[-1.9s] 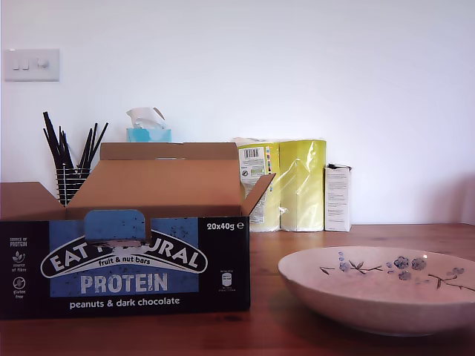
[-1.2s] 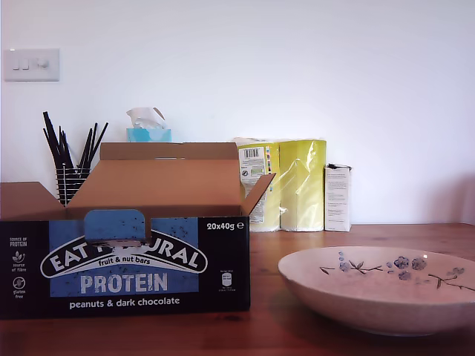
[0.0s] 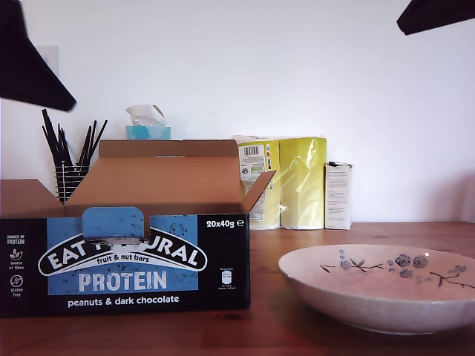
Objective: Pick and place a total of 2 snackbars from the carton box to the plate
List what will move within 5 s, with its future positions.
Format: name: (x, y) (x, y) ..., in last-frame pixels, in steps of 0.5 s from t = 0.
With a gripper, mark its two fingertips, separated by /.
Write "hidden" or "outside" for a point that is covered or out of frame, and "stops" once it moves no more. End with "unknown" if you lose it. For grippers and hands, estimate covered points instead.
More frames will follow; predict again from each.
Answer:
left gripper: (69, 111)/(75, 103) (70, 105)/(86, 99) (68, 170)/(101, 152) (62, 187)/(105, 182) (56, 202)/(106, 206) (53, 209)/(106, 213) (47, 231)/(101, 238) (46, 239)/(96, 249) (53, 239)/(90, 248) (61, 210)/(95, 221) (108, 168)/(141, 180)
right gripper: (397, 23)/(405, 34) (384, 33)/(391, 45) (381, 39)/(389, 50) (381, 39)/(389, 50) (381, 41)/(389, 53) (378, 50)/(387, 61) (378, 52)/(386, 63) (378, 52)/(386, 63) (378, 52)/(386, 63) (379, 53)/(387, 64) (402, 47)/(410, 58)

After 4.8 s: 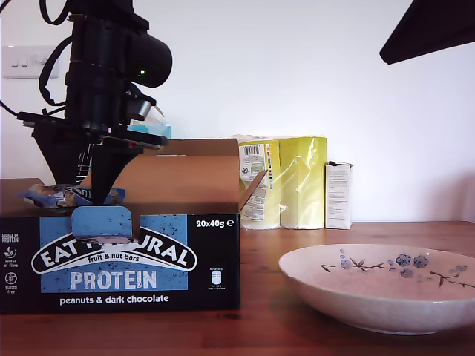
blue wrapped snack bar: (72, 196) (184, 137) (302, 149) (425, 207) (421, 247) (419, 271) (428, 286) stops
left gripper: (65, 192)/(97, 205) (172, 132)/(206, 141) (289, 144)/(326, 149) (412, 204)/(454, 206) (411, 237)/(455, 248) (399, 254)/(444, 262) (401, 226)/(432, 226) (367, 157)/(374, 155) (280, 143)/(285, 142) (191, 165)/(196, 163) (115, 185)/(127, 182)
right gripper: (380, 53)/(388, 65) (435, 36)/(444, 47) outside outside outside outside outside outside outside outside (318, 2)/(327, 16)

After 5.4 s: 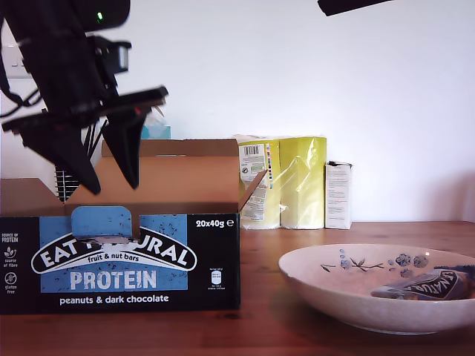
blue wrapped snack bar: hidden hidden hidden hidden hidden hidden (229, 83) (309, 87) (362, 173) (369, 236) (372, 253)
left gripper: (96, 194)/(134, 188) (91, 231)/(134, 231) (88, 252)/(134, 254) (89, 263)/(135, 265) (96, 260)/(130, 261) (149, 180)/(180, 178) (201, 100)/(231, 95) (292, 96)/(323, 90) (348, 178)/(377, 182) (358, 211)/(382, 219) (361, 160)/(378, 163)

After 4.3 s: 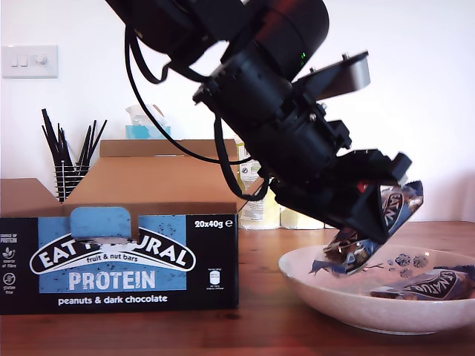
blue wrapped snack bar: (368, 229) (371, 246) (373, 263) (376, 277) stops
left gripper: (356, 231)/(384, 242) (359, 180)/(379, 185) (363, 129)/(375, 129) (333, 83)/(338, 79) (191, 89)/(195, 85) (72, 76)/(77, 72) outside outside outside outside outside

